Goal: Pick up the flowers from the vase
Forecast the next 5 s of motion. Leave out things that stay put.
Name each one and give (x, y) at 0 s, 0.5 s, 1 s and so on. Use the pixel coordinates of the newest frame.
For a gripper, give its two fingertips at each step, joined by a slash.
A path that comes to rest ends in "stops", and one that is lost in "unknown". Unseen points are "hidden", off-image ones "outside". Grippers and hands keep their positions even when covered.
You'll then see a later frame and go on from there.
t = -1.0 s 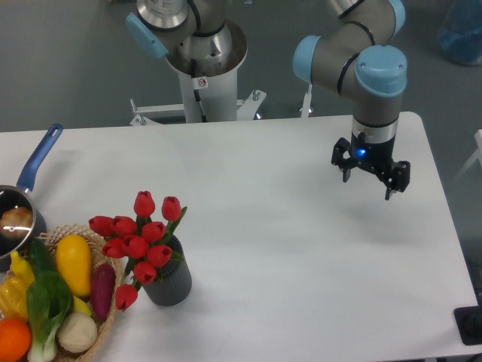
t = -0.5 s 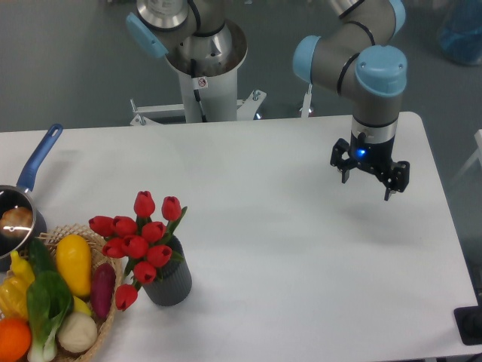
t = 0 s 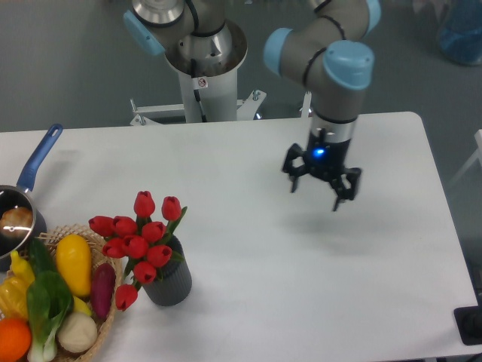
red tulip bouquet: (140, 246) (140, 246) (140, 246) (140, 246) (139, 247) (137, 248) (142, 244) (133, 216) (138, 176) (181, 156) (250, 160)
dark gray ribbed vase: (161, 269) (161, 269) (161, 269) (161, 269) (161, 269) (161, 269) (160, 256) stops
gripper: (332, 207)/(293, 191) (275, 220)/(236, 201) (218, 229)/(180, 200) (190, 239)/(155, 205) (181, 249)/(147, 213) (152, 243)/(145, 235) (156, 232)/(156, 232) (143, 204)/(143, 204) (141, 165)/(141, 165) (165, 135)/(165, 135) (260, 152)/(260, 152)

